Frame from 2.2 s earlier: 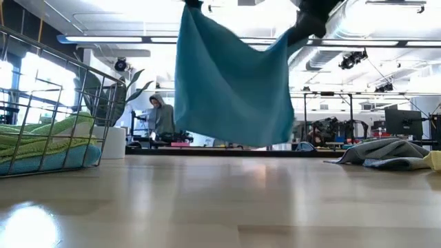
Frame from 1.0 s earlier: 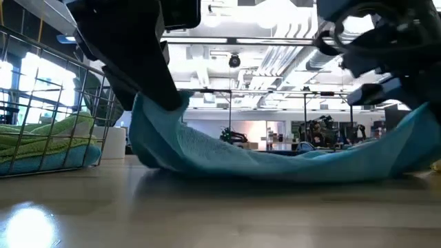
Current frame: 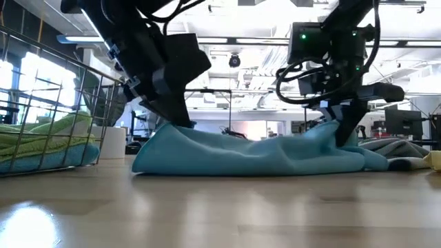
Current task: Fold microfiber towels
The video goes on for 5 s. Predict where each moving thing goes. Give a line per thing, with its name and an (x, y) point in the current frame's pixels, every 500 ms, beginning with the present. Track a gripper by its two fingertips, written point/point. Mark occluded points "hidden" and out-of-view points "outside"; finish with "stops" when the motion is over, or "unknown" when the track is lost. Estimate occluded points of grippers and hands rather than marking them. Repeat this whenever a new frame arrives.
teal microfiber towel: (258, 153) (256, 152) (253, 152) (251, 155) (251, 157) (252, 159) (252, 160) (237, 159) (231, 159) stops
robot's left gripper: (191, 129)/(191, 129) (182, 124)/(182, 124) (181, 120)/(181, 120) (180, 124)/(180, 124) (178, 125)/(181, 128) (194, 125)/(199, 129) (174, 159)/(176, 162) (151, 162)/(150, 166) stops
robot's right gripper: (338, 148)/(338, 148) (334, 147)/(334, 147) (332, 147)/(332, 147) (325, 161)/(325, 161) (323, 151)/(318, 150) (338, 139)/(331, 141) (354, 153)/(344, 152) (350, 170)/(341, 166) (323, 153)/(320, 151) (341, 174)/(337, 169) (335, 144)/(329, 138)

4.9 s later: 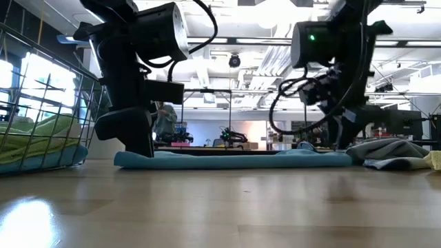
teal microfiber towel: (233, 160) (233, 160) (241, 160) (239, 160) (237, 159) (238, 157) (236, 153) (215, 147) (185, 147) (168, 147) (174, 152)
robot's left gripper: (150, 162)/(149, 167) (151, 163)/(151, 167) (161, 160)/(162, 164) (162, 160)/(162, 164) (162, 160)/(162, 164) (180, 140)/(182, 141) (197, 54)/(197, 50) outside outside outside outside
robot's right gripper: (339, 150)/(331, 142) (336, 133)/(338, 136) (347, 145)/(340, 142) (348, 166)/(340, 158) (343, 167)/(342, 165) (334, 140)/(333, 140) (295, 120)/(295, 120) (225, 114)/(225, 114) (172, 128)/(172, 128) (139, 110)/(139, 110) (150, 128)/(153, 121)

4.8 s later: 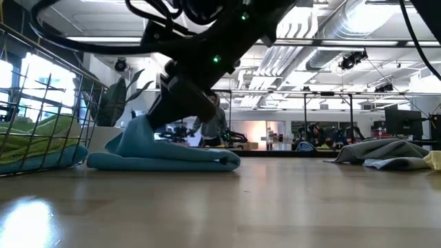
teal microfiber towel: (163, 152) (190, 153) (218, 155) (240, 156) (240, 156) (241, 156) (241, 156) (241, 156) (233, 156) stops
wire basket: (41, 110) (41, 110) (41, 110) (41, 110) (41, 108) (40, 95) (45, 106) (47, 110) stops
robot's left gripper: outside outside outside (159, 22)/(158, 18) (214, 99)/(215, 101) (245, 145)/(248, 146) (212, 137)/(213, 139) (239, 143)/(241, 144) (193, 148)/(194, 150) (213, 121)/(214, 123) (210, 145)/(211, 147)
robot's right gripper: (145, 127)/(145, 125) (190, 127)/(190, 120) (220, 169)/(220, 165) (263, 148)/(258, 146) (271, 150)/(268, 148) (271, 157)/(269, 155) (272, 159)/(270, 157) (268, 155)/(266, 153) stops

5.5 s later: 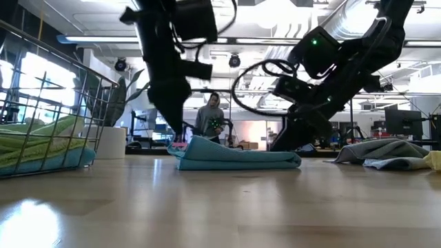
teal microfiber towel: (233, 156) (233, 156) (233, 156) (233, 156) (233, 156) (233, 156) (237, 156) (245, 157) (247, 156) (214, 128) (183, 66)
robot's left gripper: (180, 132)/(181, 134) (204, 123)/(206, 124) (199, 128)/(205, 128) (175, 135)/(189, 135) (169, 139)/(185, 137) (174, 143)/(199, 136) (179, 163)/(205, 152) (202, 168)/(225, 154) (209, 166)/(210, 165) (196, 119)/(197, 119) (180, 36)/(180, 36)
robot's right gripper: (268, 156)/(267, 154) (279, 136)/(279, 137) (282, 138)/(282, 138) stops

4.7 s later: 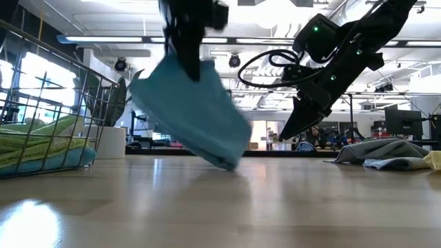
teal microfiber towel: (193, 110) (176, 36) (155, 1) hidden hidden hidden (10, 86) (19, 104) (24, 115) stops
robot's left gripper: (196, 84)/(196, 84) (168, 4)/(168, 4) outside outside outside outside (11, 66)/(5, 65) (50, 76)/(21, 76) (129, 29)/(119, 29) outside (240, 15)/outside
robot's right gripper: (281, 137)/(283, 139) (281, 137)/(283, 139) (281, 137)/(283, 139) (281, 137)/(283, 139) (281, 137)/(283, 139) (281, 137)/(283, 139) (281, 137)/(283, 139) (281, 137)/(283, 139) (281, 137)/(283, 139) (281, 137)/(283, 139) (289, 135)/(291, 143)

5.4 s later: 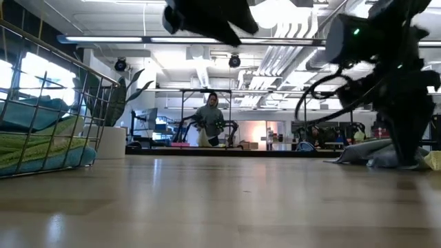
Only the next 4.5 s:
gray microfiber towel: (382, 154) (384, 153) (385, 153) (385, 152) (385, 153) (386, 151) (381, 132) (361, 111) (345, 99) (346, 90)
robot's left gripper: (241, 42)/(256, 32) (245, 85)/(259, 81) (245, 85)/(260, 81) (245, 84)/(260, 81) (245, 84)/(259, 82) (246, 84)/(259, 81) (252, 82)/(262, 84) (301, 60)/(314, 62) (316, 21)/(334, 15) (309, 49)/(325, 44)
robot's right gripper: (406, 162)/(404, 164) (402, 152)/(398, 148) (402, 144)/(402, 139) (397, 139)/(400, 134) (396, 145)/(402, 139) (404, 153)/(405, 151) (390, 106)/(390, 106) (369, 31)/(369, 31) (347, 4)/(347, 4) outside

